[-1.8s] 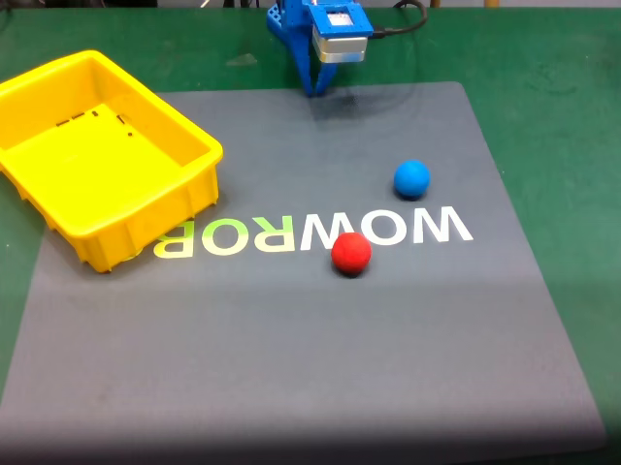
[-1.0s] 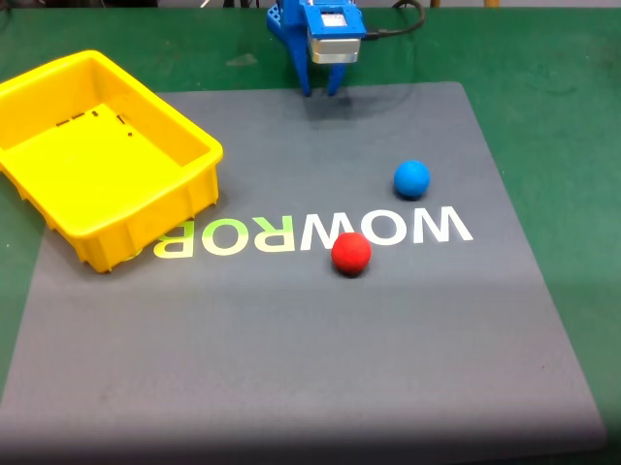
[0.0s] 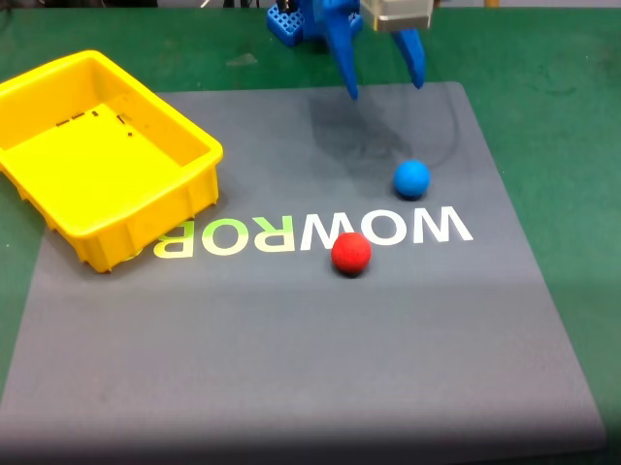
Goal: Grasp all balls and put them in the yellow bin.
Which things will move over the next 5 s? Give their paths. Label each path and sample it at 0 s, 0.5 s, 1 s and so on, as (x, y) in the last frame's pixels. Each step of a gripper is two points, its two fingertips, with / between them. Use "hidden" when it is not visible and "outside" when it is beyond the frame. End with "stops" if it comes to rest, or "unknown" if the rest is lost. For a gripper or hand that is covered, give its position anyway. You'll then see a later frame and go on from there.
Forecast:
blue ball: (411, 179) (411, 179) (411, 179) (411, 179) (411, 179) (408, 179) (387, 127) (286, 101) (165, 85) (100, 117) (104, 182)
blue gripper: (355, 99)/(419, 88) (377, 147)/(439, 134) (382, 166)/(440, 153) (387, 185)/(441, 172) (392, 201)/(439, 189) (393, 201)/(423, 195) (370, 149)/(405, 148) (262, 109)/(304, 118) (134, 75)/(182, 96) (87, 42)/(159, 70) (166, 66)/(265, 87)

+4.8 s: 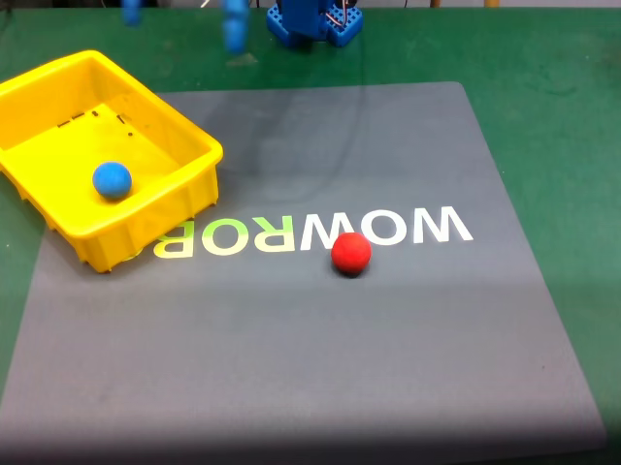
blue ball: (112, 180) (93, 186) (75, 192) stops
red ball: (350, 252) (350, 252) (350, 252) (350, 252) (348, 252) (339, 250) (353, 238) (200, 127) (160, 123) (120, 119) (143, 180)
blue gripper: (131, 24)/(235, 52) (217, 129)/(311, 138) (304, 234)/(387, 224) (321, 270)/(396, 254) (322, 281)/(386, 266) (325, 276)/(354, 273) (338, 263)/(371, 262) (178, 143)/(220, 154) (122, 104)/(179, 125) (66, 64)/(138, 95) (51, 55)/(163, 90)

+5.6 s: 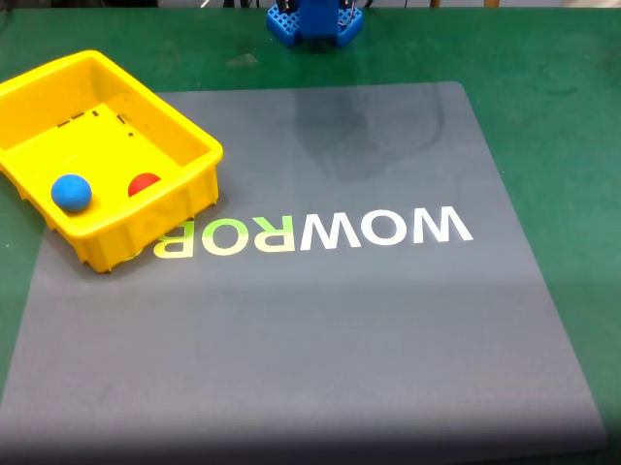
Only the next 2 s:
blue gripper: outside (323, 73)/(333, 72) (310, 95)/(317, 94) stops

